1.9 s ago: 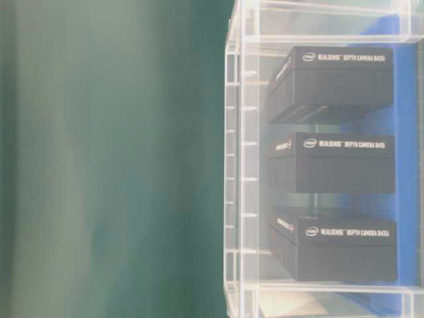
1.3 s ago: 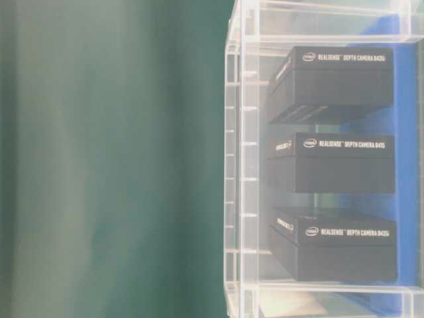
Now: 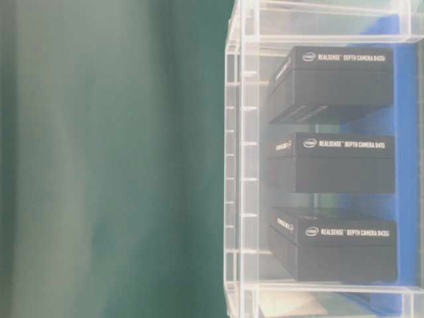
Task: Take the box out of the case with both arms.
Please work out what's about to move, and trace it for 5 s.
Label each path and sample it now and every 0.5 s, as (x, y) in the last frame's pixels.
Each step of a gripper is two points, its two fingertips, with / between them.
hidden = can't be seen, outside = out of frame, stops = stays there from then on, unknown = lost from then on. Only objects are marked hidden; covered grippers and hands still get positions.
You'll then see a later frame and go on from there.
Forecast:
left gripper: outside outside outside outside outside outside outside outside (148, 292)/(150, 310) (164, 232)/(169, 292) (171, 222)/(175, 283)
right gripper: outside outside outside outside outside outside outside outside (175, 32)/(184, 15) (186, 105)/(194, 50) (188, 109)/(196, 54)

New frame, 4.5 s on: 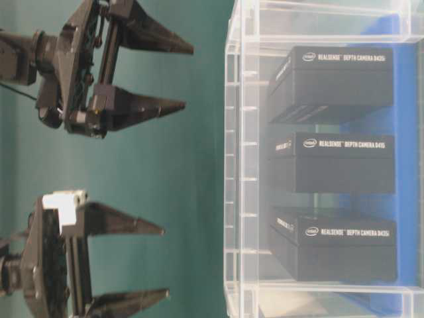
left gripper: (164, 232)/(169, 293) (170, 222)/(174, 283) (177, 212)/(180, 273) (183, 202)/(185, 263) (187, 202)/(189, 263) (190, 203)/(193, 263) (199, 203)/(202, 264) (232, 206)/(234, 266) (265, 208)/(267, 268) (293, 211)/(295, 270) (296, 211)/(298, 269)
right gripper: (185, 105)/(193, 50) (188, 109)/(196, 54) (191, 113)/(199, 58) (194, 117)/(201, 62) (194, 119)/(201, 64) (193, 122)/(201, 66) (198, 124)/(207, 68) (228, 123)/(236, 68) (258, 122)/(266, 68) (284, 121)/(292, 67) (288, 117)/(295, 64)

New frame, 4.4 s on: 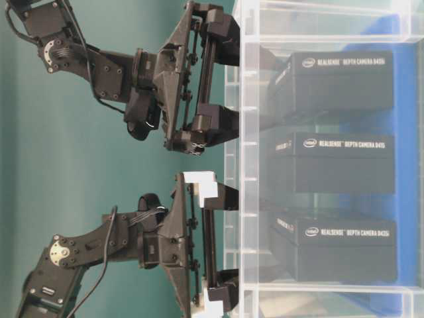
black RealSense camera box: (330, 88) (330, 86) (330, 84) (331, 82) (320, 85) (292, 85) (238, 82) (185, 83) (141, 87) (129, 85) (129, 85)
black RealSense camera box: (331, 244) (331, 243) (331, 243) (331, 242) (331, 243) (315, 240) (264, 235) (194, 233) (122, 233) (108, 229) (108, 229)
left gripper: (293, 211)/(295, 270) (296, 211)/(297, 269) (299, 211)/(300, 268) (301, 211)/(303, 267) (301, 212)/(302, 267) (281, 207)/(282, 263) (228, 202)/(230, 258) (164, 201)/(167, 258) (100, 202)/(103, 260) (88, 198)/(91, 256) (88, 199)/(91, 256)
right gripper: (284, 121)/(291, 68) (287, 117)/(294, 64) (291, 114)/(297, 61) (295, 110)/(300, 57) (286, 116)/(291, 62) (262, 118)/(267, 63) (213, 115)/(217, 60) (161, 114)/(167, 60) (115, 116)/(122, 62) (103, 115)/(111, 61) (103, 114)/(111, 60)

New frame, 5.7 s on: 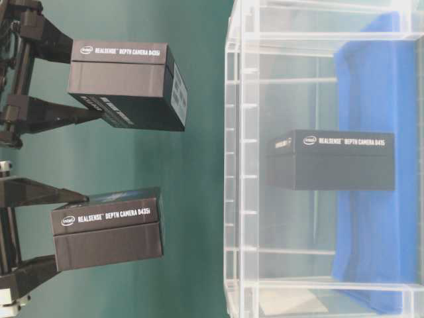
black RealSense camera box: (129, 85) (129, 85) (115, 69) (79, 37) (70, 7) (68, 7) (68, 8) (68, 8) (132, 10) (197, 12) (287, 12)
black RealSense camera box: (108, 229) (109, 229) (92, 228) (64, 261) (50, 292) (52, 295) (52, 295) (52, 295) (131, 303) (211, 311) (301, 317)
left gripper: (88, 199)/(91, 256) (89, 199)/(92, 256) (73, 193)/(76, 259) (33, 213)/(36, 292) (0, 244)/(0, 317) (0, 246)/(0, 317) (0, 246)/(0, 317) (0, 246)/(0, 317) (74, 256)/(74, 317) (148, 266)/(148, 317) (238, 277)/(237, 317)
right gripper: (103, 114)/(111, 60) (103, 114)/(111, 60) (89, 106)/(95, 45) (39, 77)/(43, 9) (0, 45)/(0, 0) (0, 46)/(0, 0) (0, 46)/(0, 0) (0, 46)/(0, 0) (68, 47)/(70, 0) (136, 49)/(141, 0) (227, 49)/(234, 0)

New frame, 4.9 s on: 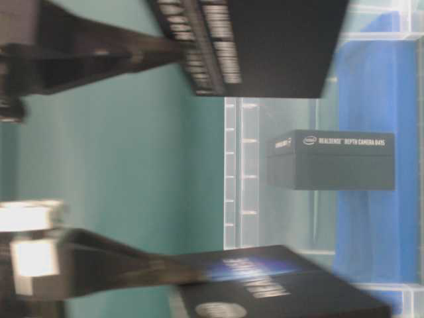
black RealSense camera box: (248, 13) (387, 15) (422, 25) (423, 31) (423, 38) stops
black RealSense camera box: (275, 317) (378, 314) (417, 308) (423, 306) (423, 298) stops
left gripper: (207, 274)/(207, 317) (340, 277)/(336, 317) (405, 268)/(400, 317) (413, 267)/(408, 317) (407, 260)/(402, 317) (291, 262)/(286, 317) (132, 269)/(130, 317) (76, 266)/(74, 317) (74, 274)/(72, 317) (69, 292)/(68, 317) outside
right gripper: (191, 50)/(197, 0) (332, 53)/(340, 0) (392, 62)/(400, 0) (410, 64)/(418, 0) (403, 73)/(413, 0) (284, 66)/(294, 0) (145, 67)/(153, 0) (93, 72)/(101, 0) (84, 67)/(92, 0) (64, 57)/(72, 0) outside

